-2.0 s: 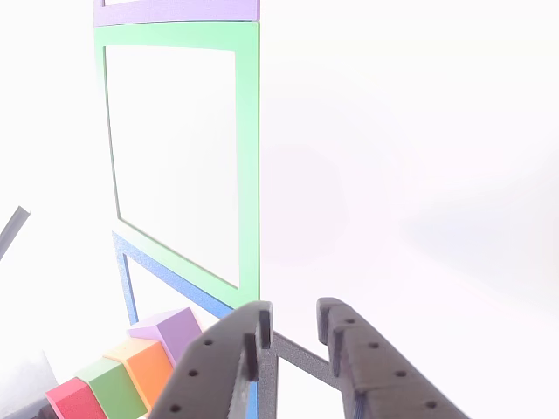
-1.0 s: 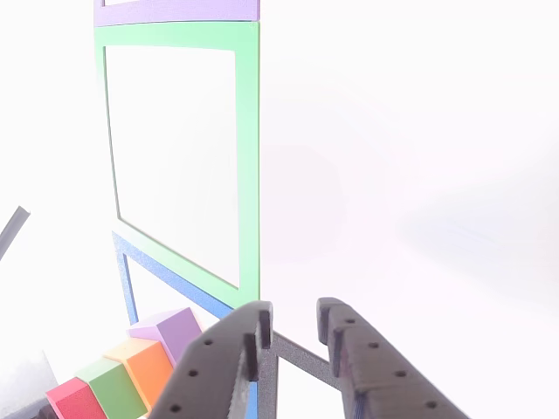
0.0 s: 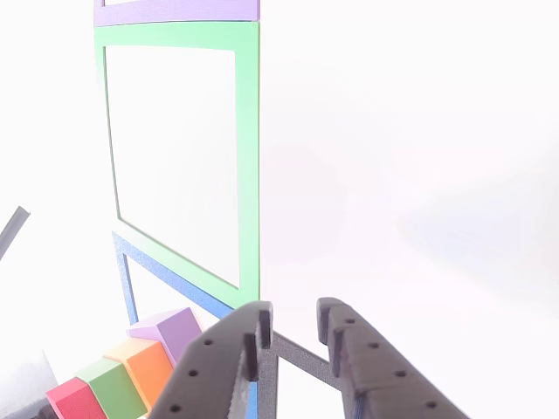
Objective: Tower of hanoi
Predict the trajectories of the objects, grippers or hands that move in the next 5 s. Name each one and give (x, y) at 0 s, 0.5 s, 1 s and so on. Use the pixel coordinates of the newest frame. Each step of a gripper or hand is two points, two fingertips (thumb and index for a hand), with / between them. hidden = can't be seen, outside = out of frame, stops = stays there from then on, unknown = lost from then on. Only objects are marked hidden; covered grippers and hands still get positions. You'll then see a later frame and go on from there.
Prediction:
red cube: (77, 406) (77, 406) (78, 404) (79, 403) (78, 404) (78, 405) (78, 405) hidden (77, 404) (54, 415) hidden
green block: (112, 392) (112, 392) (112, 390) (112, 389) (111, 390) (112, 391) (113, 391) (113, 391) (113, 391) (90, 401) hidden
orange block: (141, 374) (141, 374) (142, 372) (142, 371) (141, 372) (141, 371) (141, 370) (141, 370) (141, 369) (125, 382) (37, 106)
purple block: (170, 350) (170, 350) (170, 350) (170, 349) (169, 348) (169, 348) (169, 348) (169, 348) (169, 347) (153, 356) (86, 97)
human hand: outside outside (178, 386)/(125, 354) (176, 370)/(131, 348) (167, 376)/(124, 351) (148, 380)/(107, 357) (129, 385)/(89, 362) (122, 395)/(79, 367) (169, 376)/(98, 340) (176, 363)/(109, 333) (104, 76)/(56, 118)

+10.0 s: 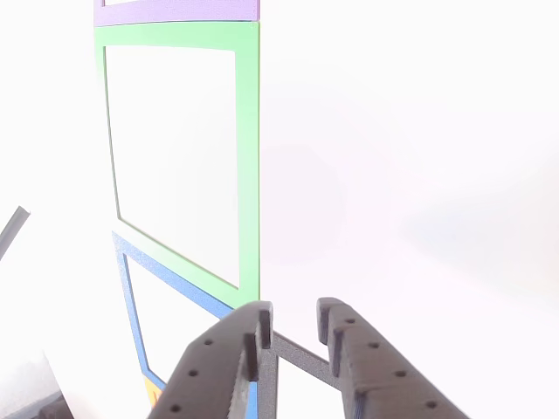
red cube: hidden hidden hidden hidden (446, 237) (348, 332) (273, 304) (247, 332) (241, 352) (240, 348) (224, 336)
green block: hidden hidden hidden hidden (450, 257) (343, 349) (274, 324) (249, 355) (244, 378) (245, 379) (231, 372)
orange block: hidden hidden hidden hidden (452, 273) (337, 361) (274, 340) (251, 372) (246, 397) (246, 402) (233, 399)
purple block: hidden hidden hidden hidden (452, 287) (333, 371) (273, 353) (251, 386) (246, 411) (246, 417) (235, 417)
robot gripper: (265, 306)/(325, 302) (265, 306)/(325, 302) (265, 306)/(325, 302) (265, 306)/(325, 302) (265, 306)/(325, 302) (252, 305)/(325, 302) (134, 306)/(325, 302) (60, 322)/(325, 302) (16, 331)/(325, 302) (18, 330)/(325, 302) (26, 327)/(325, 302)

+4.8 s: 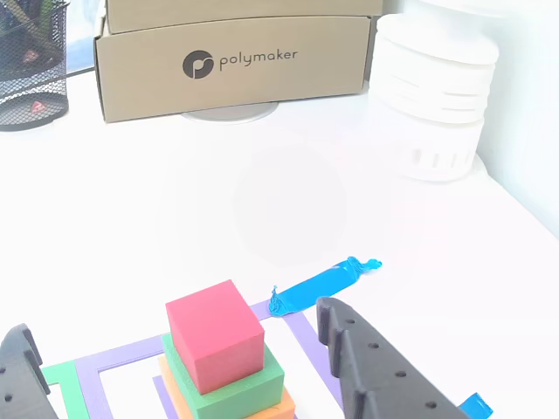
red cube: (216, 336) (236, 335) (252, 336) (256, 342) (266, 333) (275, 325) stops
green block: (224, 372) (242, 373) (256, 376) (260, 381) (268, 373) (275, 370) (311, 340) (354, 302) (397, 265) (451, 262) hidden
orange block: (227, 397) (243, 401) (256, 406) (259, 411) (267, 403) (274, 401) (308, 364) (349, 319) (390, 273) (437, 274) (476, 274)
purple block: (229, 416) (244, 417) (256, 417) (259, 417) (267, 417) (273, 417) (306, 379) (345, 331) (384, 282) (425, 286) (464, 293)
robot gripper: (22, 328)/(325, 302) (32, 325)/(325, 302) (49, 321)/(325, 302) (102, 311)/(325, 302) (176, 304)/(325, 302) (214, 303)/(328, 302) (220, 303)/(328, 302) stops

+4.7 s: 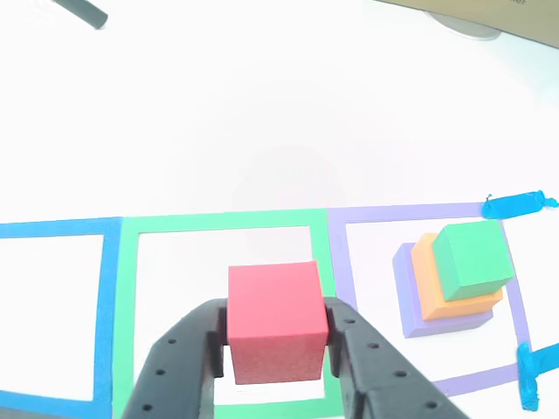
red cube: (277, 323) (277, 323) (277, 323) (277, 323) (277, 323) (266, 334) (246, 377) (211, 395) (178, 278) (149, 213) (75, 300)
green block: (473, 260) hidden hidden hidden hidden hidden hidden (521, 321) (400, 210) (306, 141) (240, 198)
orange block: (456, 274) (490, 274) (524, 275) (557, 275) (557, 273) (557, 271) (553, 316) (504, 348) (388, 224) (303, 153) (242, 212)
purple block: (442, 287) (478, 298) (514, 308) (550, 319) (557, 314) (557, 310) (541, 351) (482, 367) (378, 235) (301, 161) (244, 223)
robot gripper: (220, 303)/(328, 302) (220, 303)/(328, 302) (220, 303)/(328, 302) (220, 303)/(328, 302) (220, 303)/(328, 302) (198, 303)/(327, 302) (177, 303)/(325, 302) (229, 304)/(325, 302) (263, 306)/(325, 302) (229, 304)/(325, 302) (122, 313)/(325, 302)

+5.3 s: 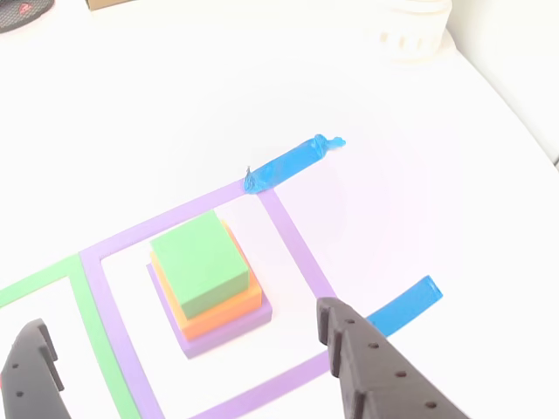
red cube: (17, 388) hidden hidden hidden hidden hidden hidden hidden hidden hidden (368, 252)
green block: (200, 264) (200, 390) (213, 370) (227, 349) (240, 328) (248, 326) (253, 325) (259, 325) stops
orange block: (205, 280) (206, 407) (218, 392) (230, 377) (242, 361) (255, 359) (266, 365) (276, 371) (304, 360) (402, 280) (489, 274)
purple block: (209, 294) (210, 417) (221, 410) (232, 402) (244, 395) (259, 393) (267, 395) (276, 397) (302, 380) (396, 290) (479, 280)
robot gripper: (38, 324)/(325, 302) (13, 331)/(325, 302) (26, 327)/(325, 302) (40, 323)/(325, 302) (53, 319)/(325, 302) (115, 308)/(325, 302) (141, 306)/(326, 302) (166, 304)/(327, 302) (186, 303)/(328, 302) stops

